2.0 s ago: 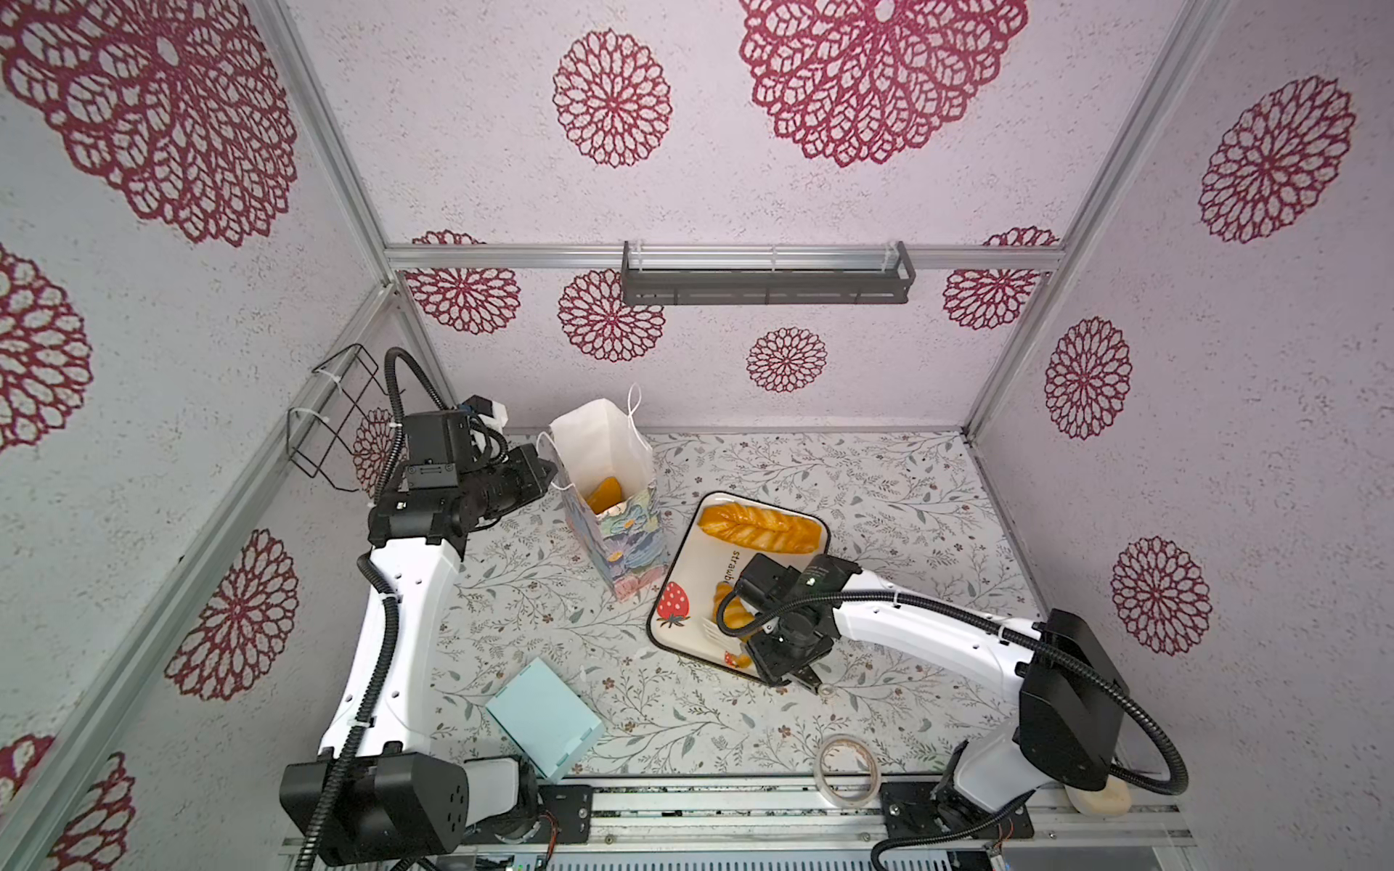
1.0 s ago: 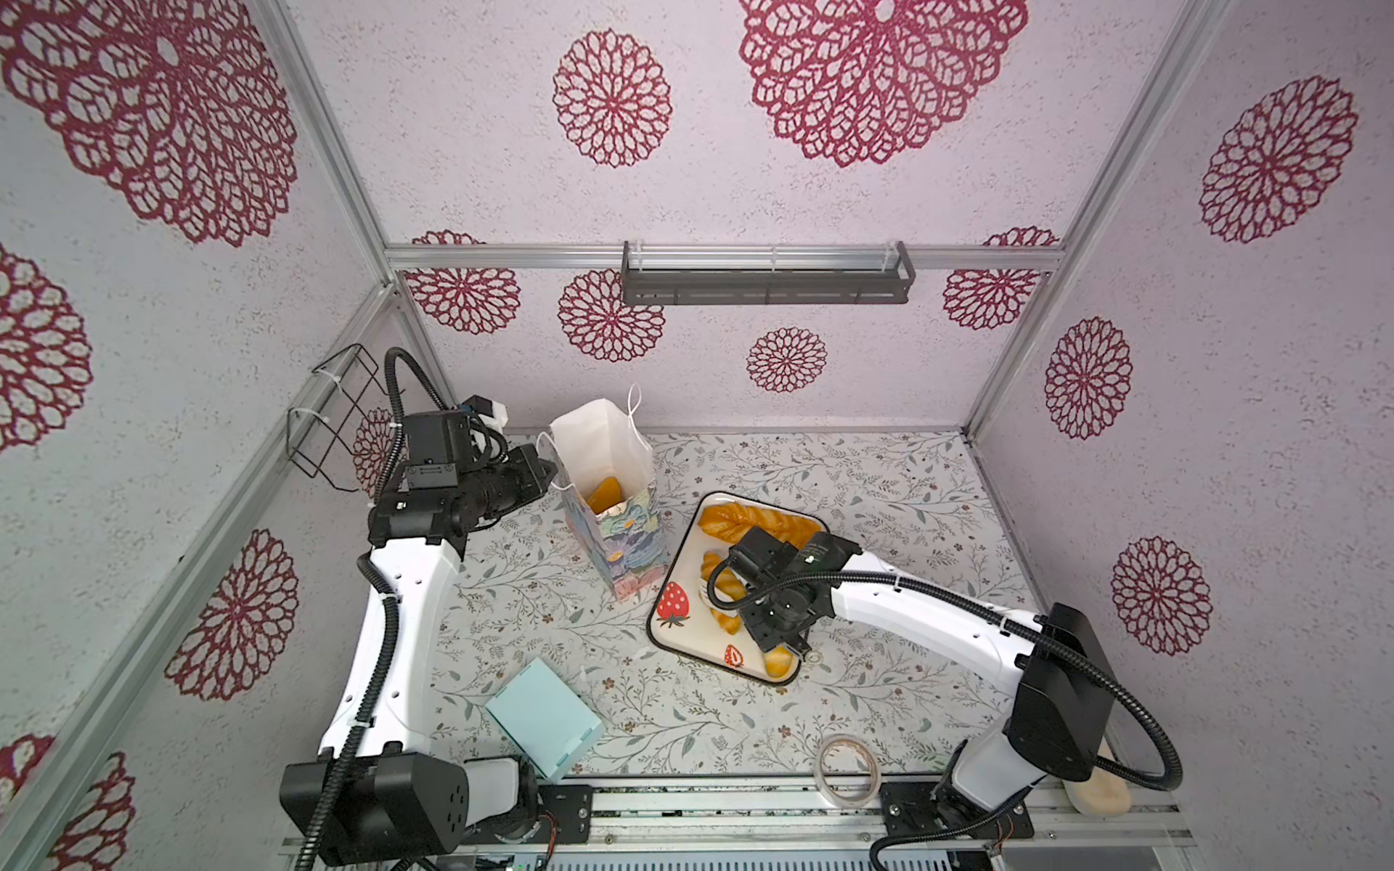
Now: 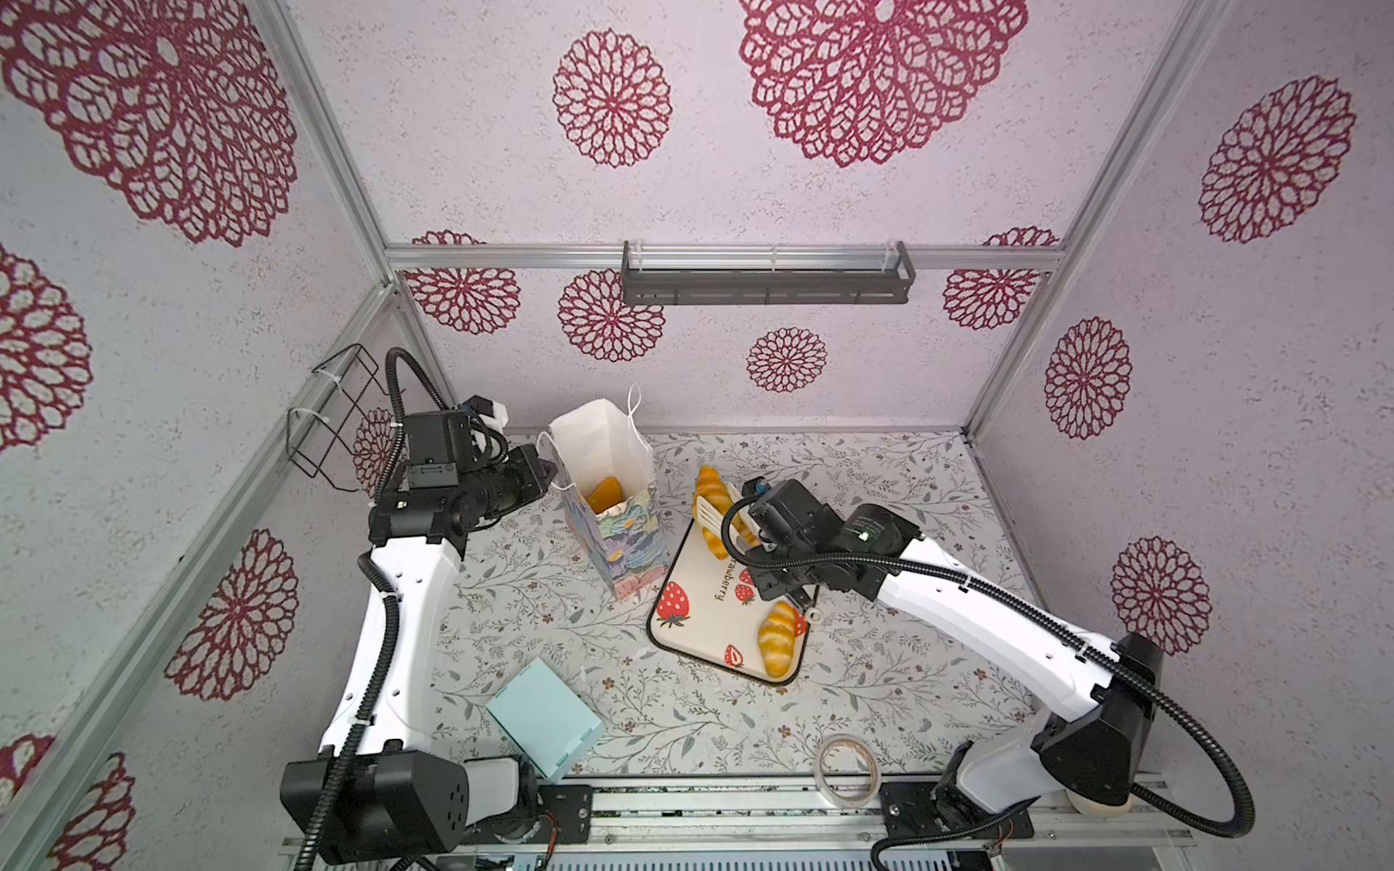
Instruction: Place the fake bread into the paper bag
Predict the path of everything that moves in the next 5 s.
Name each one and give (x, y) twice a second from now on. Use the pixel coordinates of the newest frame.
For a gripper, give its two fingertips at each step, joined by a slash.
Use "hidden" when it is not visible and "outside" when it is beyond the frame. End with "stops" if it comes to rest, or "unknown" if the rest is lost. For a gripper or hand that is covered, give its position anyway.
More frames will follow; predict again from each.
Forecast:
large striped croissant: (714, 512) (708, 481) (686, 442) (635, 443) (598, 438) (589, 431) (608, 435) (609, 463) (614, 496) stops
robot's right gripper: (751, 571)/(773, 562) (745, 542)/(768, 533) (727, 518)/(750, 507) (680, 519)/(702, 506) (648, 506)/(669, 493) (638, 495)/(660, 482) (650, 489)/(672, 477) (644, 488)/(672, 474) (645, 487)/(673, 473) (646, 487)/(674, 472) (655, 472)/(685, 457)

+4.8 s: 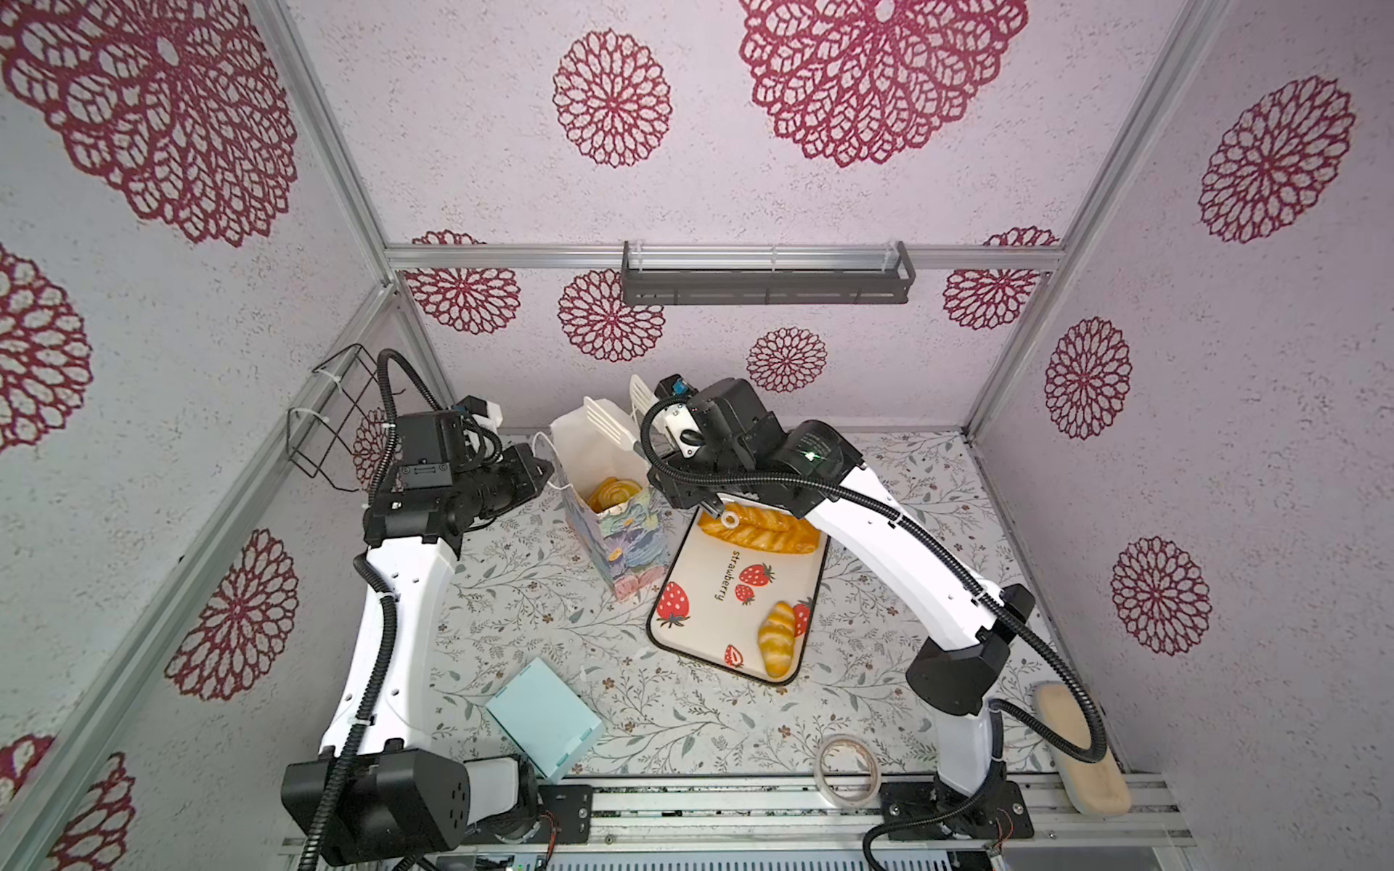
robot's right gripper: (652, 477)/(681, 461) (672, 475)/(703, 459) (718, 479)/(751, 463) (753, 501)/(786, 489) (769, 538)/(801, 528) (775, 576)/(806, 568) (777, 606)/(808, 598) (790, 649)/(821, 643) (798, 663)/(830, 657) (800, 677)/(832, 673) (794, 678)/(825, 674)

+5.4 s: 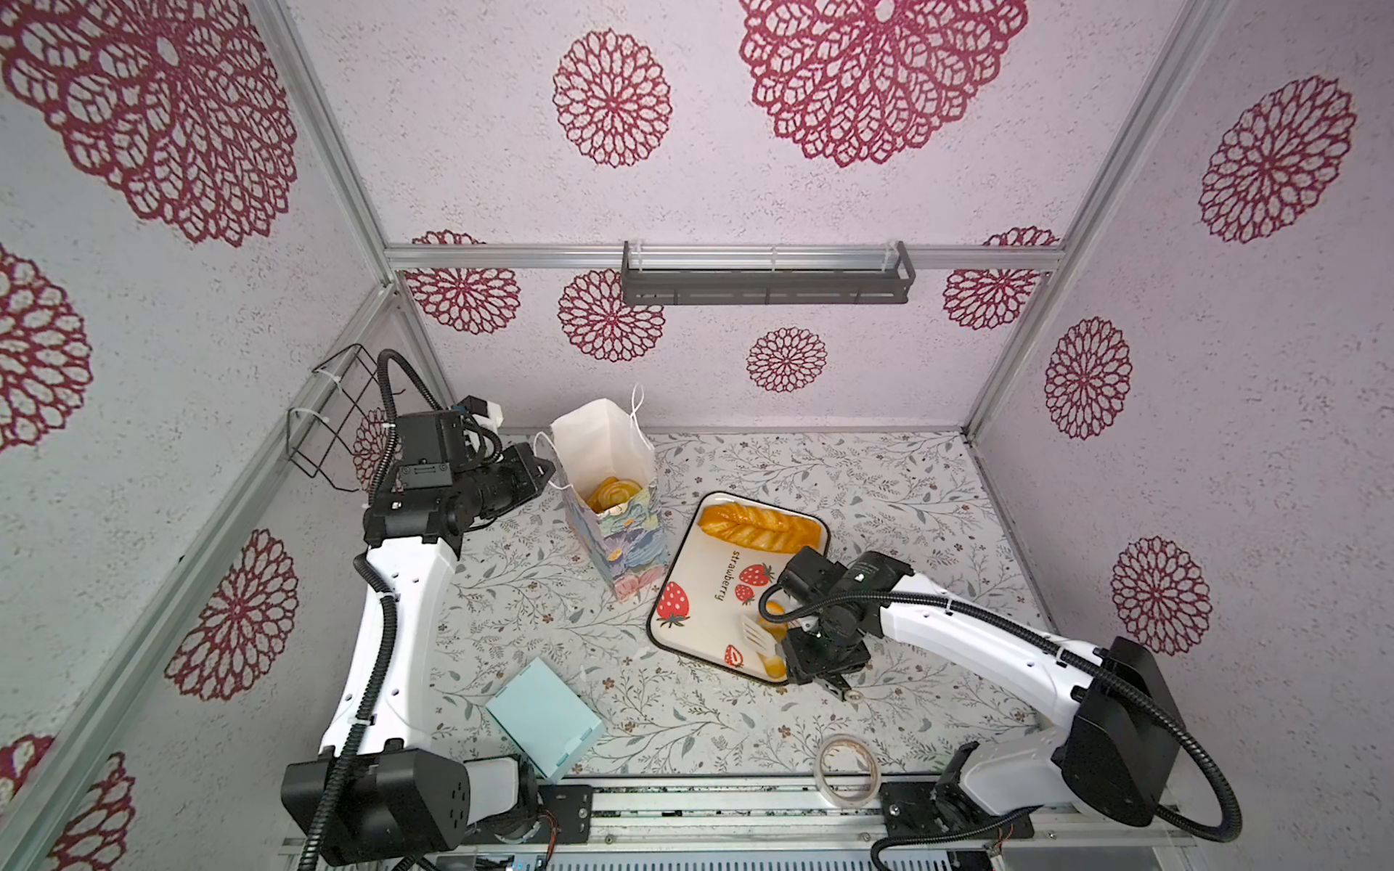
small striped croissant: (778, 638) (774, 637) (770, 635) (768, 631) (767, 629) hidden (740, 518) (730, 495) (704, 459) (668, 435) (639, 424)
robot's right gripper: (790, 681)/(822, 673) (790, 687)/(822, 677) (778, 682)/(809, 671) (785, 691)/(815, 678) (790, 681)/(813, 669) (781, 644)/(802, 633) (762, 601)/(783, 593) (751, 568)/(772, 562) (724, 539)/(746, 532) (692, 511)/(714, 502) (664, 510)/(686, 500)

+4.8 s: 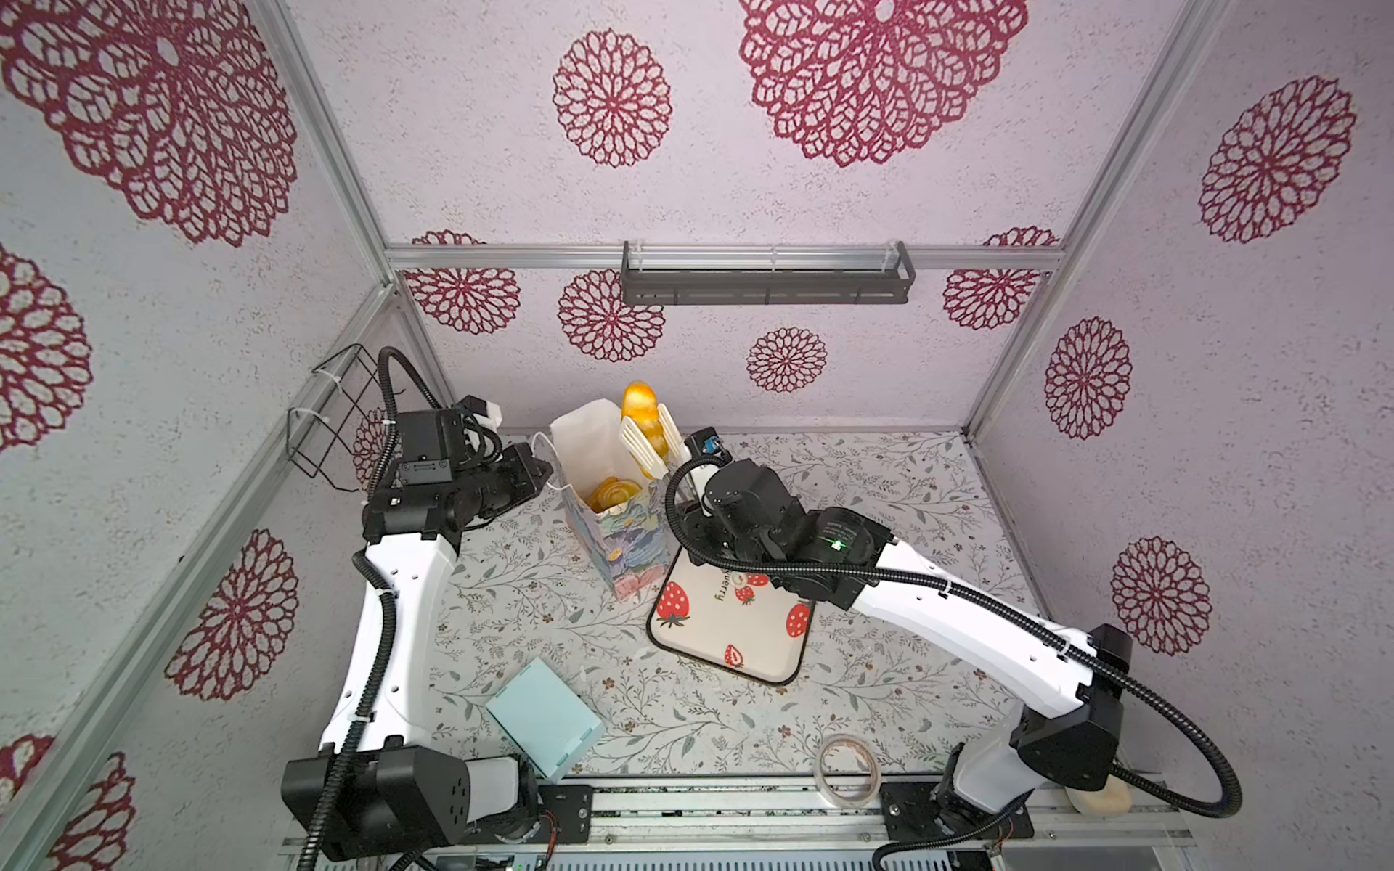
small striped croissant: (647, 422) (627, 427) (612, 435) (615, 442) (614, 489) stops
robot's right gripper: (673, 511)/(695, 502) (654, 514)/(677, 503) (641, 517)/(664, 505) (643, 523)/(669, 509) (642, 527)/(673, 510) (656, 521)/(688, 506) (726, 500)/(758, 496) (766, 529)/(796, 532) (763, 570)/(788, 583) (774, 582)/(793, 600) (797, 582)/(817, 601)

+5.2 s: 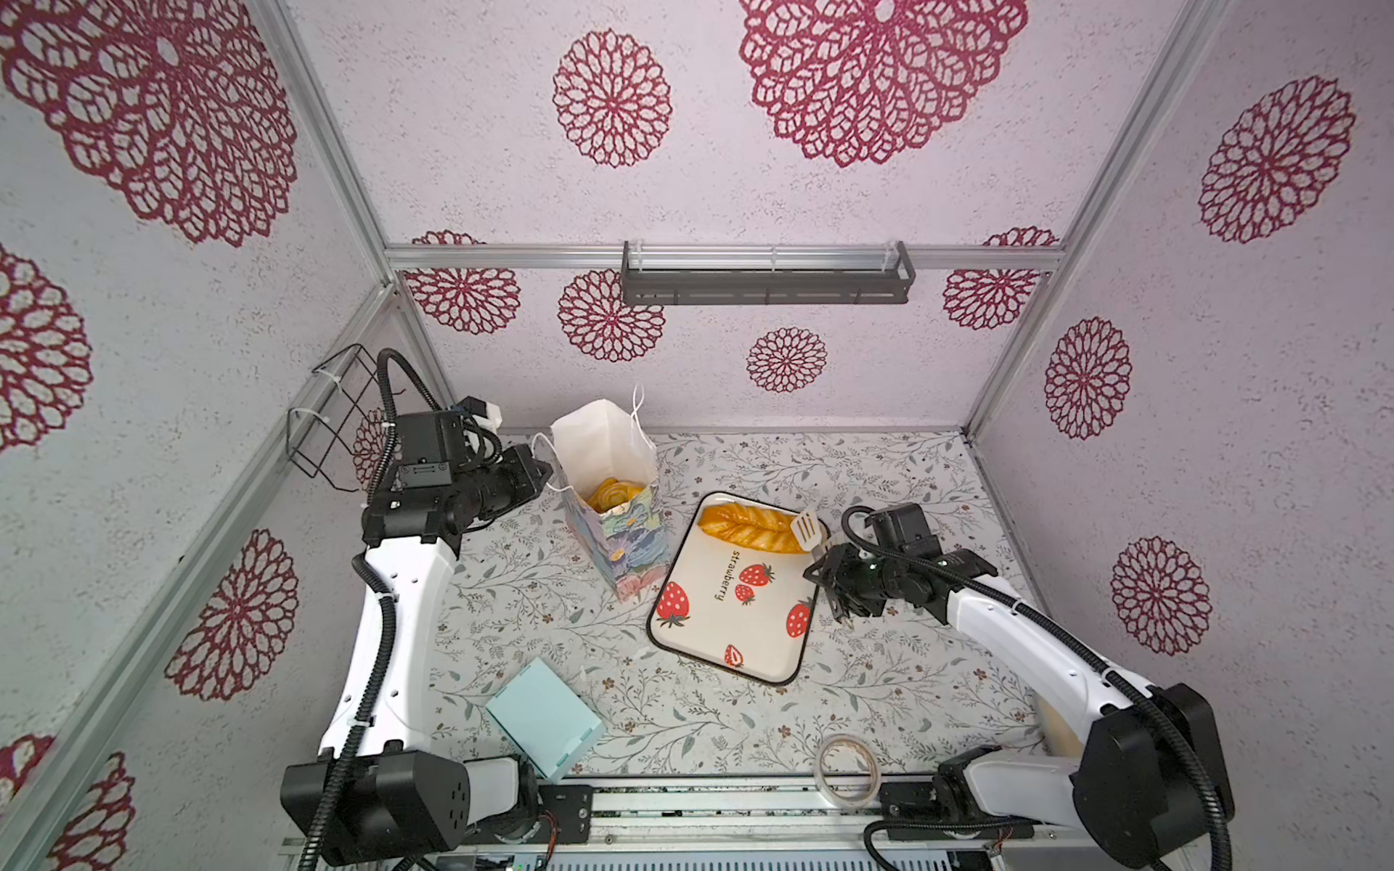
long braided loaf: (760, 527) (760, 527) (760, 527) (760, 527) (760, 527) (760, 527) (761, 526) (768, 518) (783, 484) (793, 432) (764, 409)
robot's right gripper: (805, 575)/(826, 592) (808, 572)/(832, 586) (811, 569)/(835, 583) (805, 571)/(828, 584) (805, 571)/(826, 584) (806, 569)/(824, 581) (814, 573)/(824, 579) (819, 565)/(828, 570) (843, 541)/(853, 545) (863, 497)/(873, 501) (839, 480)/(849, 482)

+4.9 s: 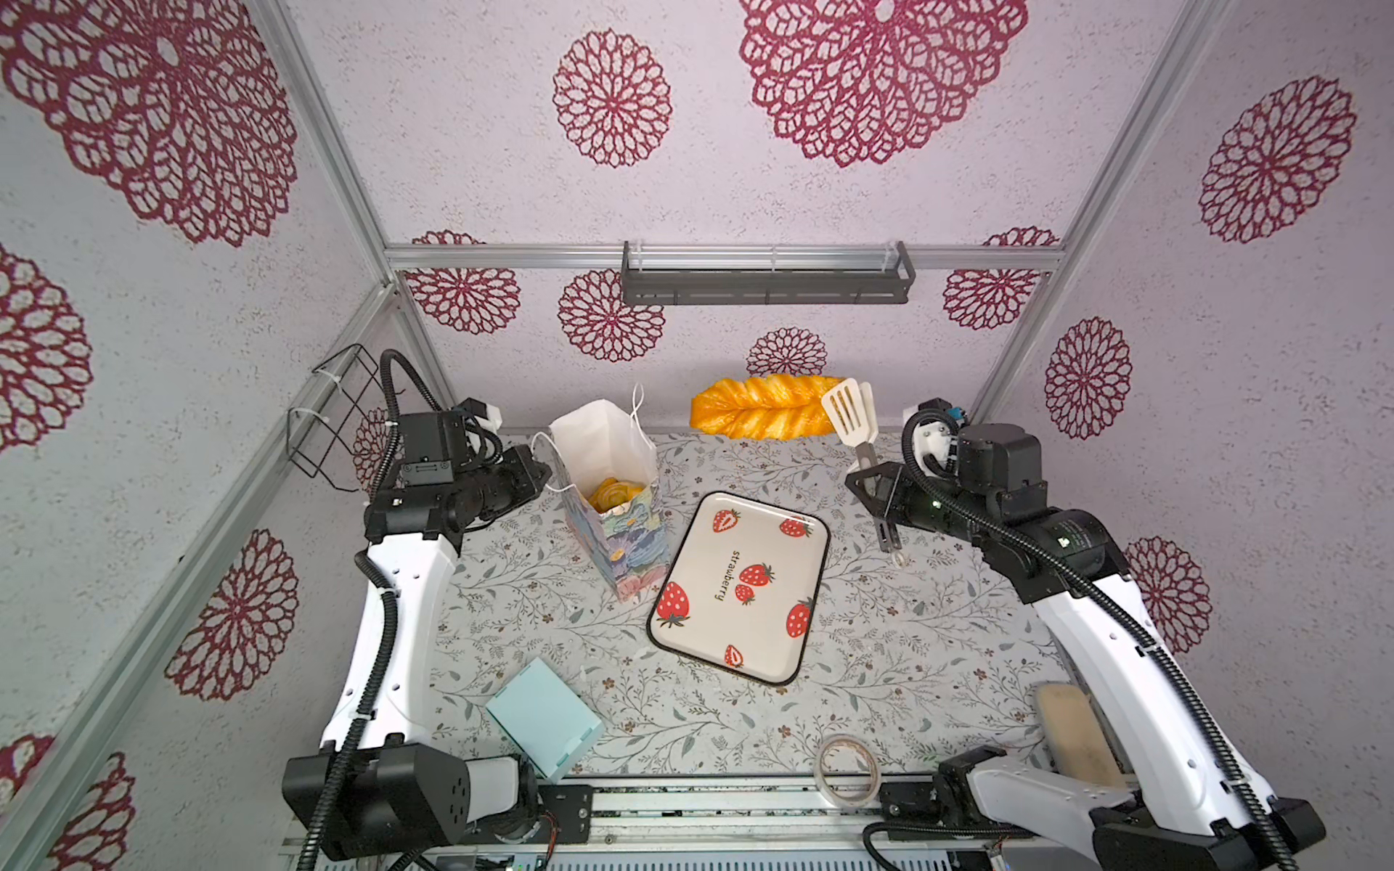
long braided loaf: (773, 407) (713, 418) (668, 420) (639, 424) (612, 440) (612, 448) (607, 458) (612, 472) stops
robot's left gripper: (550, 471)/(550, 471) (550, 471)/(550, 471) (550, 471)/(550, 471) (550, 472)/(550, 472) (550, 472)/(550, 472) (550, 472)/(550, 472) (550, 472)/(550, 472) (550, 471)/(550, 471) (549, 471)/(550, 470) (530, 475)/(562, 454) (526, 508)/(572, 480)
robot's right gripper: (846, 480)/(856, 484) (797, 486)/(807, 487) (755, 479)/(767, 478) (719, 473)/(732, 469) (681, 480)/(693, 473) (683, 478)/(695, 471) (666, 488)/(687, 475) (672, 505)/(696, 490) (714, 493)/(738, 481) (822, 506)/(845, 503) (866, 530)/(886, 534)

